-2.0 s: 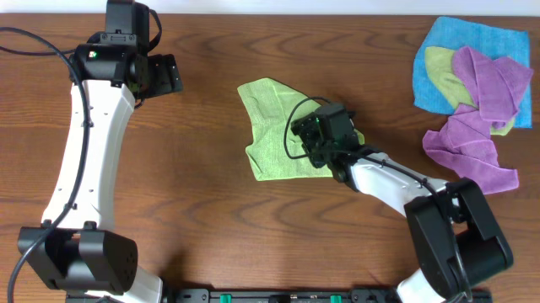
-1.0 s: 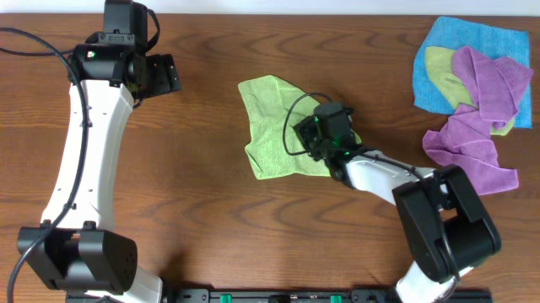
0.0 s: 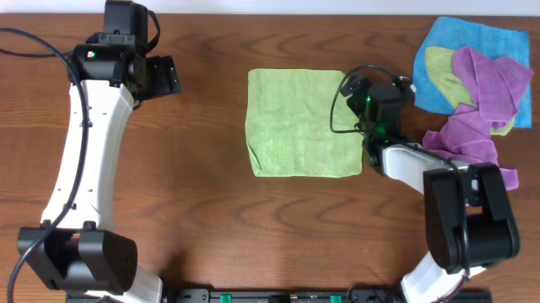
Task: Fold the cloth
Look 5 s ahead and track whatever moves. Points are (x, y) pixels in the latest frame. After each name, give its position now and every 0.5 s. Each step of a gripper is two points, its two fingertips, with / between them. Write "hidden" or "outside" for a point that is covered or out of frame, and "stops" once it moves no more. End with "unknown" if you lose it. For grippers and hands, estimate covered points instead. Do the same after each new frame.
light green cloth: (305, 123) (305, 123) (305, 123) (305, 123) (305, 123) (305, 123) (305, 123) (305, 123) (305, 123) (301, 127) (297, 132)
robot's left gripper: (121, 90)/(166, 81) (144, 121)/(188, 117) (211, 164)/(245, 167) (236, 162)/(268, 167) (242, 175)/(276, 175) (232, 170)/(269, 163) (238, 174)/(259, 170) (242, 174)/(255, 171) (241, 165)/(272, 157) (247, 164)/(269, 158) (251, 173)/(252, 172)
robot's right gripper: (355, 74)/(375, 100) (324, 110)/(348, 128) (330, 158)/(363, 165) (341, 178)/(376, 178) (350, 179)/(387, 179) stops

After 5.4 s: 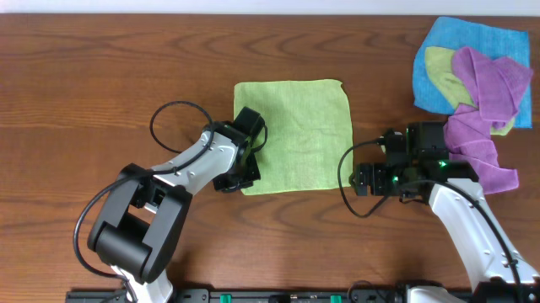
light green cloth: (294, 136) (294, 136) (294, 136) (294, 136) (295, 135) (294, 136) (298, 151) (302, 160) (303, 155) (301, 147) (299, 139)
robot's left gripper: (239, 187)/(244, 185) (238, 188)/(244, 186) (238, 188)/(244, 186) (241, 186)/(242, 186) (248, 177)/(249, 177) (249, 180)/(250, 180) (249, 188)/(250, 188) (253, 197)/(254, 197) (253, 188)/(254, 187) (250, 167)/(251, 167) (240, 150)/(241, 150)
robot's right gripper: (350, 180)/(387, 180) (346, 190)/(374, 194) (337, 177)/(359, 183) (346, 179)/(346, 179) (352, 172)/(352, 172) (351, 180)/(351, 180) (359, 193)/(359, 193) (363, 200)/(363, 200) (364, 187)/(364, 187) (361, 167)/(361, 167) (355, 147)/(355, 147)

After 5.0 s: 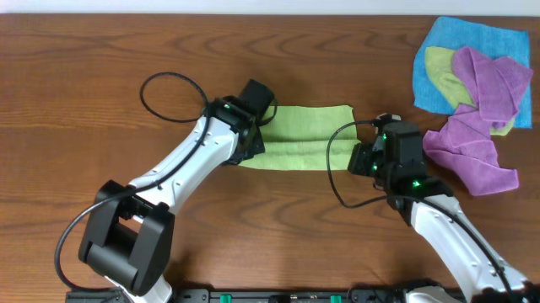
robot's left gripper: (240, 150)/(241, 150) (244, 133)/(245, 133) (236, 129)/(237, 129) (240, 119)/(243, 118) (226, 129)/(245, 126) (224, 119)/(257, 114) (246, 126)/(279, 124) (249, 134)/(281, 132) (251, 135)/(283, 134) stops
robot's right gripper: (355, 147)/(355, 147) (351, 135)/(351, 135) (351, 131)/(351, 131) (352, 130)/(352, 130) (335, 123)/(368, 132) (317, 129)/(343, 146) (321, 120)/(342, 144) (322, 115)/(341, 139) (321, 99)/(345, 119) (340, 65)/(369, 82) (315, 140)/(349, 146)

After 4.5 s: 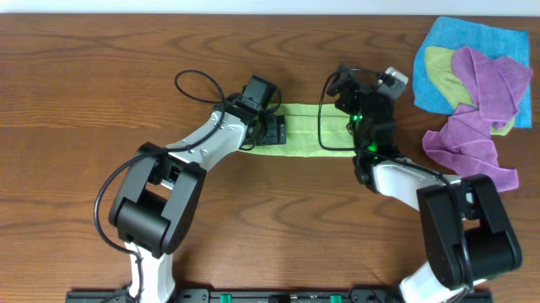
robot's right gripper: (340, 65)/(369, 82) (315, 140)/(349, 146) (334, 137)/(363, 112) (340, 117)/(359, 97) (333, 91)/(359, 72) (349, 106)/(386, 91) (336, 127)/(370, 136) (328, 122)/(359, 130) (331, 123)/(347, 126) (336, 128)/(336, 128) (335, 131)/(335, 131)

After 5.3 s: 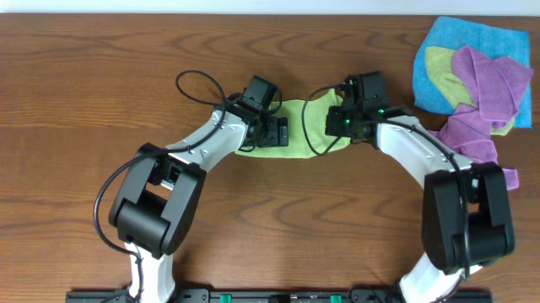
light green cloth: (293, 126) (287, 124) (281, 124) (271, 123) (265, 122) (260, 121) (257, 121) stops
robot's left gripper: (251, 138)/(285, 137) (250, 138)/(284, 136) (217, 123)/(254, 117) (178, 120)/(214, 108) (177, 121)/(214, 109) (177, 122)/(214, 112) (177, 123)/(214, 113) (174, 125)/(212, 114) (173, 123)/(210, 113) (175, 124)/(213, 113) (165, 137)/(205, 132)
robot's right gripper: (330, 121)/(330, 121) (317, 116)/(317, 116) (302, 112)/(302, 112) (283, 108)/(283, 108) (276, 103)/(276, 103) (265, 107)/(265, 107) (256, 116)/(256, 116) (244, 121)/(244, 121) (221, 117)/(259, 116) (237, 131)/(279, 131) (259, 142)/(286, 111)

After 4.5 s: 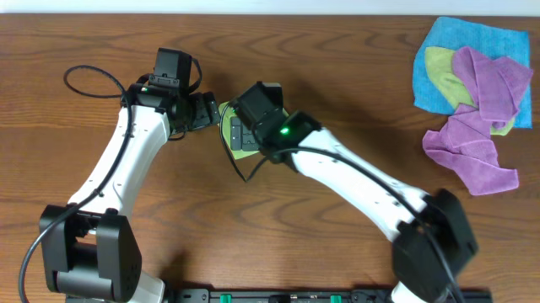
robot's left gripper: (175, 124)/(213, 113) (169, 134)/(208, 129) (113, 147)/(158, 139) stops
robot's right gripper: (238, 130)/(280, 130) (260, 147)/(289, 117) (272, 151)/(289, 115) (269, 156)/(279, 129) (262, 154)/(270, 132) (263, 141)/(263, 141) (261, 117)/(261, 117) (261, 105)/(261, 105) (269, 96)/(269, 96) (250, 113)/(250, 113) (243, 122)/(243, 122)

